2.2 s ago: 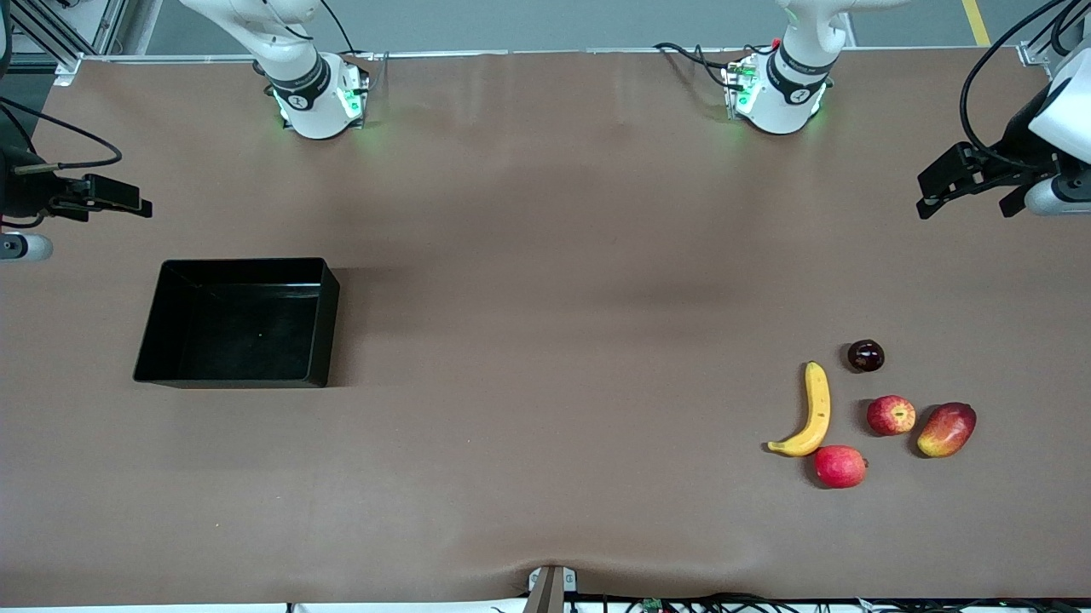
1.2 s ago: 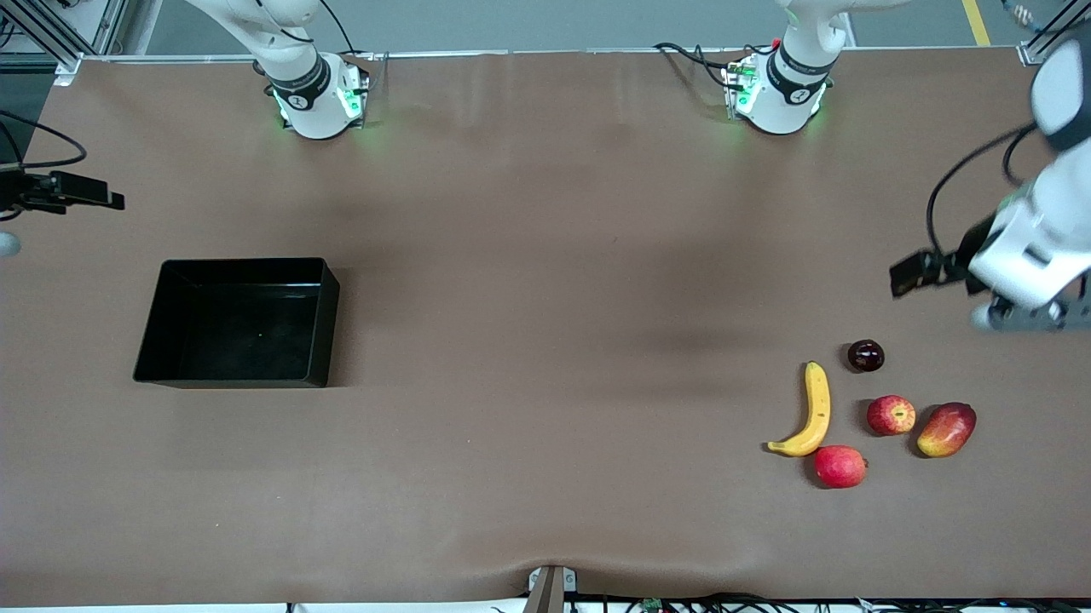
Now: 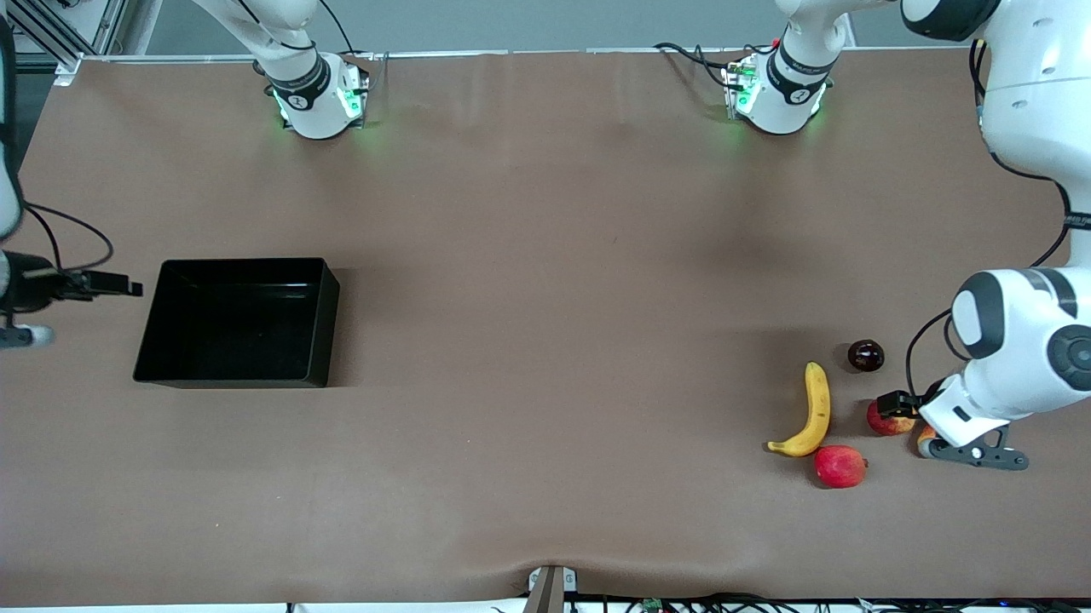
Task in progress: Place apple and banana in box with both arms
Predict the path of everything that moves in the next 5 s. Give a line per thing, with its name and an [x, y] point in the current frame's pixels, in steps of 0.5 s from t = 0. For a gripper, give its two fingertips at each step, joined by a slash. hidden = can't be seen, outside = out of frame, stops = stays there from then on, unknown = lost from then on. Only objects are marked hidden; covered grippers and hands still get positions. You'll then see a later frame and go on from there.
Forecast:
black box: [239, 324] [239, 324] [239, 324] [240, 319] [259, 311] [349, 328] [458, 330] [551, 331] [580, 337] stops
red-yellow apple: [890, 415] [890, 415] [890, 415] [891, 417] [900, 414] [886, 397] [865, 377] [840, 358] [794, 344] [718, 329] hidden
robot's left gripper: [884, 416]/[939, 424] [872, 419]/[924, 431] [871, 415]/[920, 428] [877, 419]/[910, 427] [888, 417]/[925, 427] [872, 397]/[910, 406] [854, 379]/[892, 386] [825, 361]/[863, 365] [782, 350]/[819, 350] [681, 333]/[717, 331] [629, 329]/[663, 331]
robot's right gripper: [91, 294]/[137, 290] [129, 333]/[170, 327] [133, 332]/[170, 324] [161, 319]/[167, 318] [175, 312]/[177, 311] [259, 319]/[261, 319] [373, 316]/[376, 316] [476, 311]/[479, 312] [494, 320]/[506, 322] [405, 345]/[448, 356] [296, 365]/[346, 380]

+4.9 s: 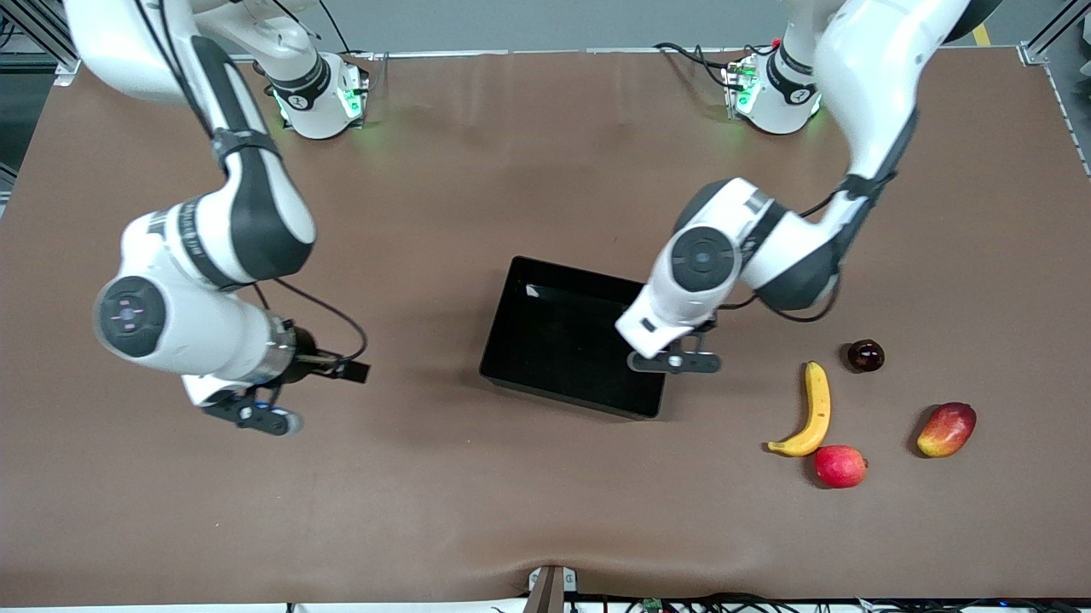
robot's left gripper: [642, 330]/[676, 331] [613, 327]/[646, 328] [605, 325]/[636, 326] [603, 328]/[636, 327] [619, 359]/[669, 355] [721, 394]/[776, 398] [799, 404]/[854, 415] [796, 414]/[844, 423] [800, 411]/[848, 418] [799, 409]/[822, 412] [791, 406]/[809, 409]
robot's right gripper: [312, 361]/[363, 375] [252, 351]/[302, 369] [161, 319]/[216, 331] [39, 223]/[103, 231] [13, 200]/[83, 193] [0, 186]/[73, 177] outside/[70, 175] [5, 184]/[79, 173] stops

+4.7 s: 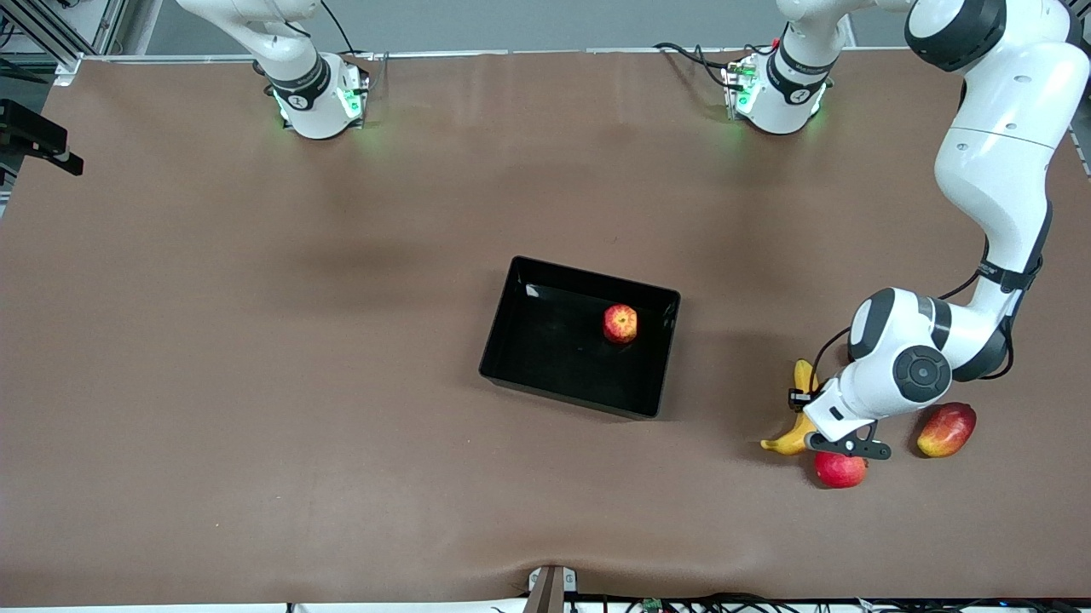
yellow banana: [799, 410] [786, 404] [744, 388] [648, 355] [597, 335] [571, 329] [568, 327] [568, 331] stops
robot's left gripper: [798, 408]/[816, 411] [786, 401]/[805, 405] [746, 386]/[766, 389] [651, 351]/[671, 353] [598, 330]/[617, 332] [571, 326]/[589, 328] [569, 323]/[586, 325] [569, 330]/[585, 333] [562, 338]/[591, 342] [589, 366]/[639, 366] [726, 379]/[787, 373]

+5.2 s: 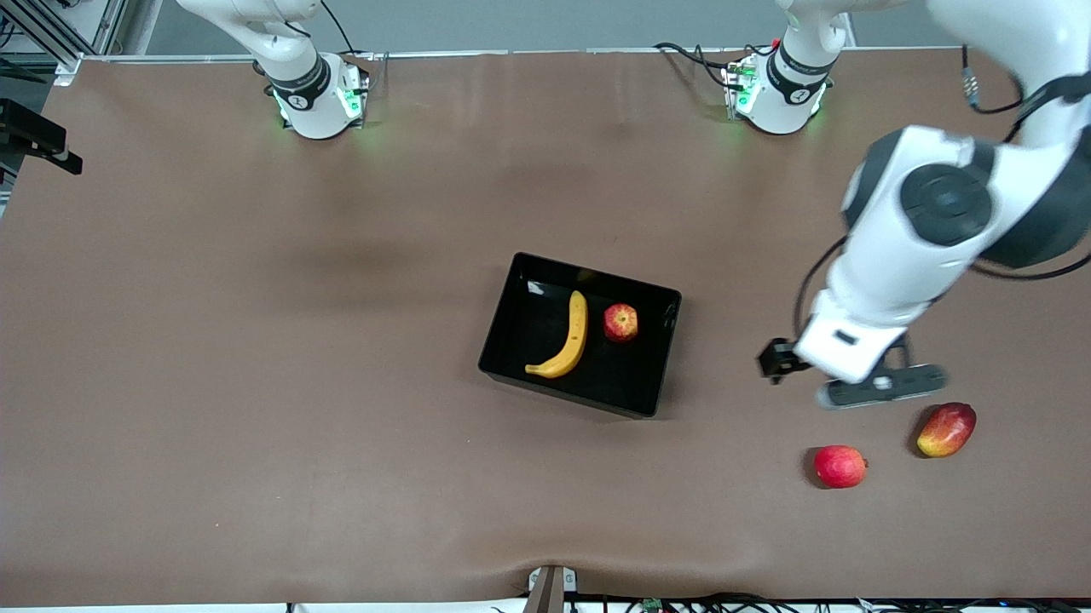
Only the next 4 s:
robot's left gripper: [777, 378]/[841, 367] [850, 340]/[922, 324] [897, 285]/[975, 279] [914, 238]/[993, 235] [918, 217]/[995, 215] [921, 221]/[998, 218] [920, 223]/[996, 220] [906, 220]/[980, 219] [896, 214]/[968, 215]

